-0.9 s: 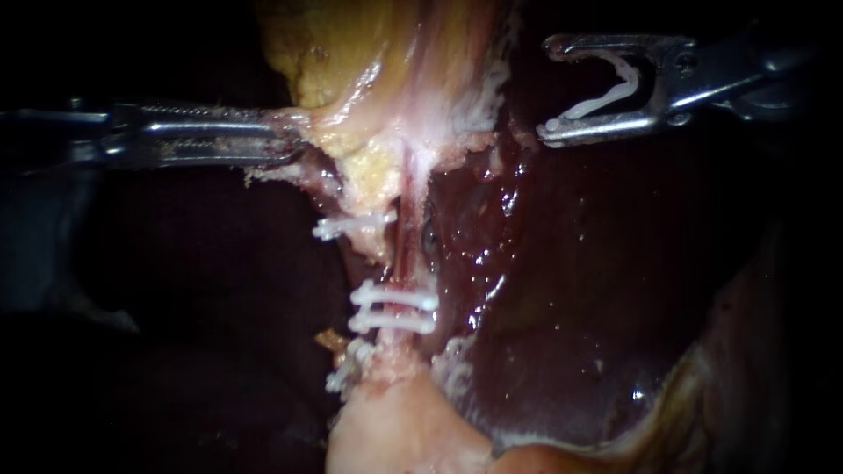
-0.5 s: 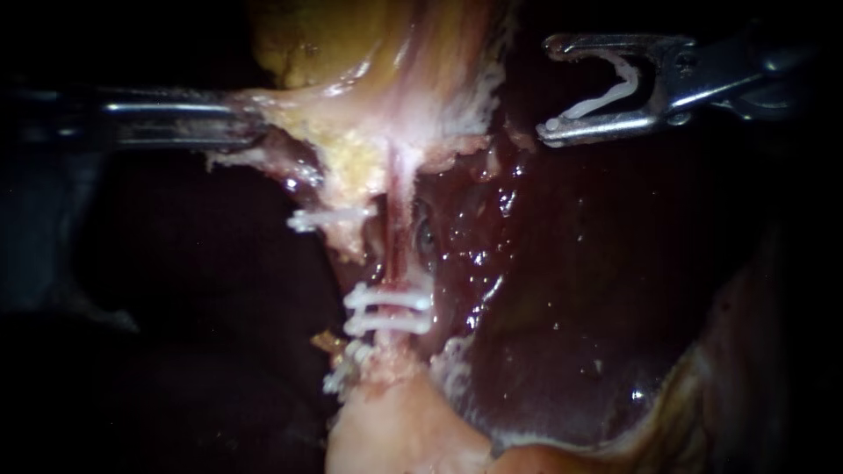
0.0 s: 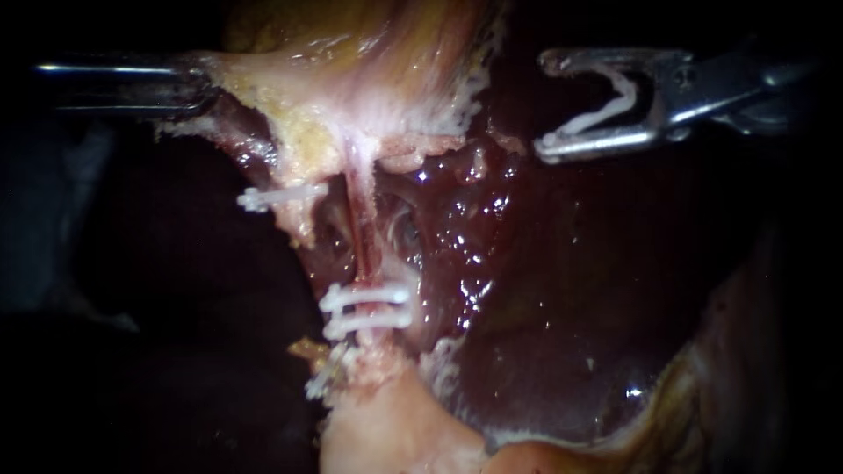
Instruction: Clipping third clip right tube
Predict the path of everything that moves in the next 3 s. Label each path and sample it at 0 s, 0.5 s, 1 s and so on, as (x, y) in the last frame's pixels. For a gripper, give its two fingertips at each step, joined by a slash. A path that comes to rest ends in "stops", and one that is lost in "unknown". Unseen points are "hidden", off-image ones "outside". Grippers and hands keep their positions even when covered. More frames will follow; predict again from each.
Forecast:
white surgical clip: (601, 101) (524, 167) (460, 211) (414, 220) (377, 229) (365, 233) (356, 219)
right gripper: (541, 61)/(536, 150) (469, 131)/(461, 214) (407, 177)/(398, 256) (363, 189)/(353, 263) (325, 199)/(316, 270) (303, 205)/(299, 276) (288, 201)/(288, 252)

